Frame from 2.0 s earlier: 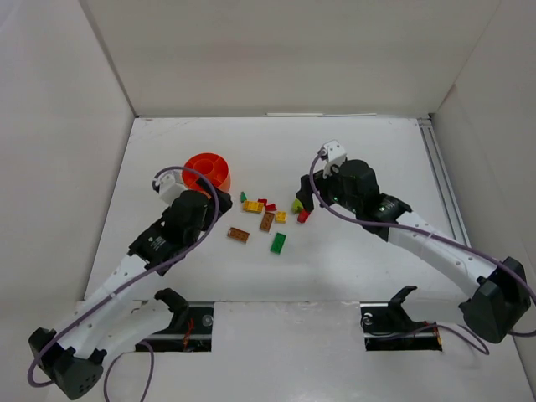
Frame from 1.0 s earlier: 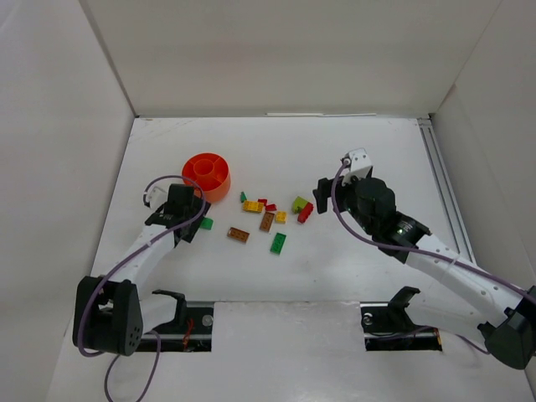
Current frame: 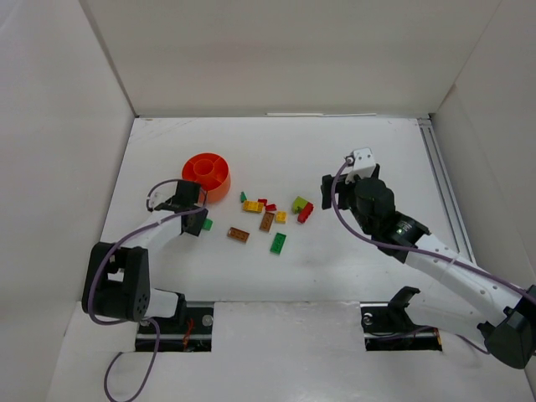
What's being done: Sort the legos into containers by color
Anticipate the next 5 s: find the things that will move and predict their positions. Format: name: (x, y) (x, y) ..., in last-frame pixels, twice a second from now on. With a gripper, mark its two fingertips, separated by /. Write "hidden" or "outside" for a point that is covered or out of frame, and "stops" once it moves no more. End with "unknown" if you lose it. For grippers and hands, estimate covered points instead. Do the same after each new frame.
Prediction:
short green brick: (204, 224) (203, 218) hidden hidden hidden hidden (193, 179) stops
long green brick: (278, 243) (278, 243) (278, 243) (278, 243) (278, 243) (278, 243) (278, 243) (278, 243) (278, 243) (277, 242) (245, 217)
robot's left gripper: (200, 225)/(203, 218) (197, 218)/(201, 211) (180, 177)/(184, 170) (177, 168)/(182, 162) (177, 168)/(183, 162) (181, 173)/(192, 162) (197, 164)/(224, 148) (267, 211)/(293, 220) (279, 233)/(297, 243) (275, 234)/(291, 241) (277, 232)/(284, 235)
robot's right gripper: (322, 185)/(353, 177) (325, 188)/(355, 180) (325, 188)/(355, 180) (325, 183)/(356, 175) (325, 184)/(356, 176) (326, 183)/(357, 175) (326, 184)/(356, 177) (349, 192)/(377, 193) (363, 192)/(391, 197) (364, 200)/(392, 204) (364, 200)/(392, 204)

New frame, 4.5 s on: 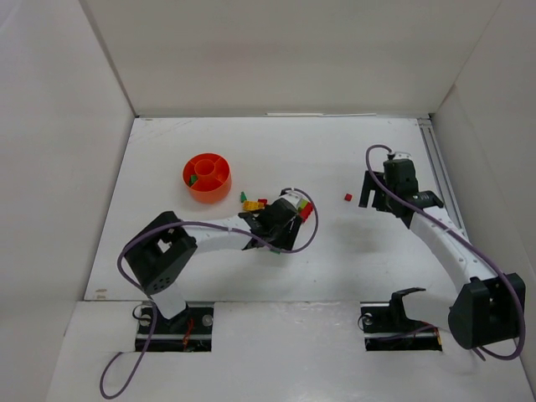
long green brick: (278, 243) (246, 218) (215, 193) (188, 172) hidden hidden hidden hidden (192, 174) stops
robot's left gripper: (275, 234)/(291, 241) (276, 232)/(284, 235) (212, 166)/(220, 162) (172, 163)/(177, 156) (174, 161)/(179, 155) (175, 165)/(180, 159) (177, 170)/(187, 159) (218, 162)/(245, 158) (237, 191)/(254, 185) (234, 195)/(244, 190) (242, 197)/(247, 195)
robot's right gripper: (364, 200)/(392, 204) (364, 200)/(392, 204) (357, 191)/(384, 193) (357, 176)/(384, 177) (358, 174)/(385, 175) (359, 173)/(386, 175) (361, 173)/(389, 175) (357, 182)/(385, 182) stops

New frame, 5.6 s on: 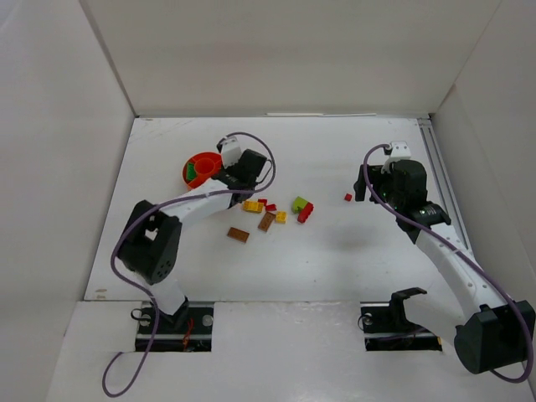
robot's left gripper: (238, 182)/(242, 180) (182, 159)/(185, 156) (187, 170)/(190, 168) (187, 170)/(195, 164) (175, 163)/(200, 146) (184, 192)/(207, 174) (175, 229)/(192, 203) (168, 238)/(183, 210) (162, 237)/(177, 208) (160, 226)/(176, 198) (158, 224)/(175, 196)
robot's right gripper: (355, 184)/(382, 183) (353, 184)/(380, 182) (352, 179)/(379, 177) (352, 178)/(379, 176) (337, 181)/(364, 175) (268, 204)/(282, 183) (245, 228)/(252, 205) (236, 236)/(242, 215) (230, 234)/(232, 225) (209, 185)/(214, 176) (207, 180)/(212, 173)

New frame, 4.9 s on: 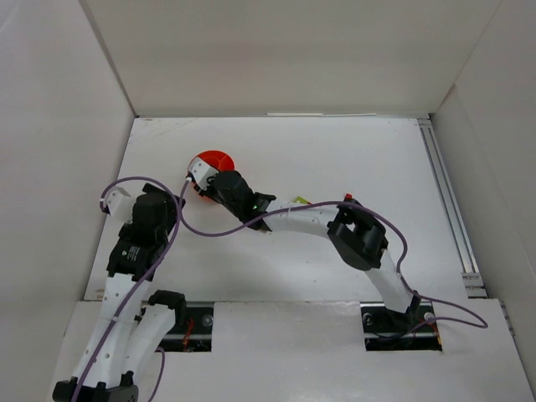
robot's left gripper: (159, 224)/(175, 196) (157, 224)/(174, 196) (157, 224)/(174, 196) (189, 205)/(212, 190) (250, 218)/(268, 221) (258, 219)/(272, 226) (265, 216)/(272, 219) (251, 198)/(259, 198) (208, 180)/(214, 174) (199, 184)/(202, 176) (196, 181)/(199, 172)
robot's right gripper: (207, 181)/(213, 174) (204, 181)/(211, 170) (202, 186)/(213, 171) (253, 153)/(277, 139) (309, 183)/(331, 177) (317, 182)/(337, 176) (320, 185)/(339, 179) (320, 183)/(340, 176) (321, 183)/(340, 176) (318, 186)/(337, 180) (317, 187)/(335, 180)

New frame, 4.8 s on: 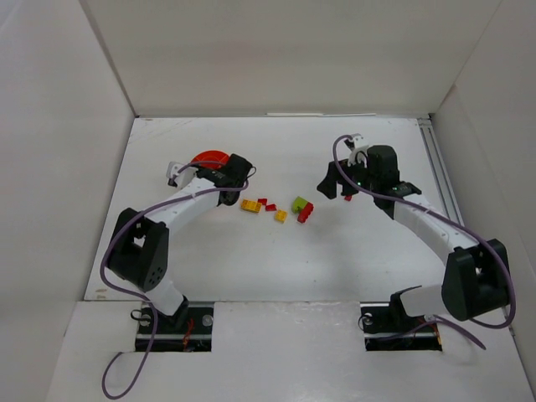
long yellow brick: (250, 205) (250, 205) (250, 205) (250, 205) (250, 205) (250, 205) hidden (254, 157) (236, 162) (223, 165) (222, 167)
robot's left gripper: (196, 182)/(198, 174) (199, 184)/(203, 172) (196, 184)/(205, 158) (196, 176)/(218, 156) (181, 201)/(204, 183) (174, 210)/(198, 191) (171, 211)/(195, 191) (170, 210)/(193, 190) (170, 208)/(193, 188) stops
robot's right gripper: (317, 187)/(336, 181) (317, 186)/(335, 180) (316, 186)/(334, 179) (289, 200)/(306, 182) (250, 212)/(258, 188) (247, 211)/(252, 191) (247, 204)/(249, 197) (251, 161)/(254, 154) (226, 165)/(227, 158) (220, 166)/(221, 160) (219, 167)/(220, 158)

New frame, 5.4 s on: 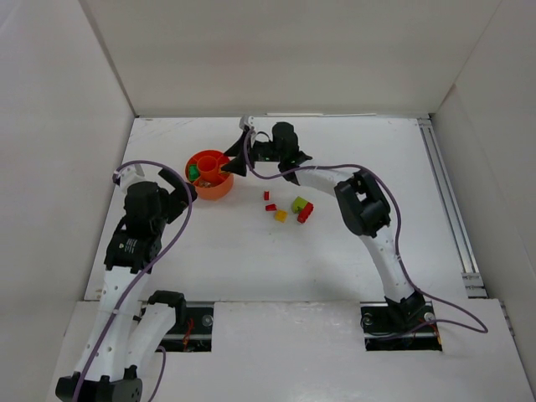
robot's left gripper: (168, 206)/(192, 185) (168, 204)/(192, 184) (180, 199)/(204, 181) (191, 202)/(214, 186) (189, 201)/(213, 186) (189, 202)/(213, 186) (189, 202)/(212, 187) (185, 197)/(209, 181) stops
robot's right gripper: (221, 169)/(223, 156) (225, 173)/(228, 160) (262, 176)/(278, 164) (275, 234)/(292, 220) (275, 222)/(288, 214) (275, 218)/(289, 209) (274, 212)/(284, 205) (227, 165)/(234, 154) (222, 170)/(226, 159) (216, 171)/(220, 160) (216, 176)/(223, 157)

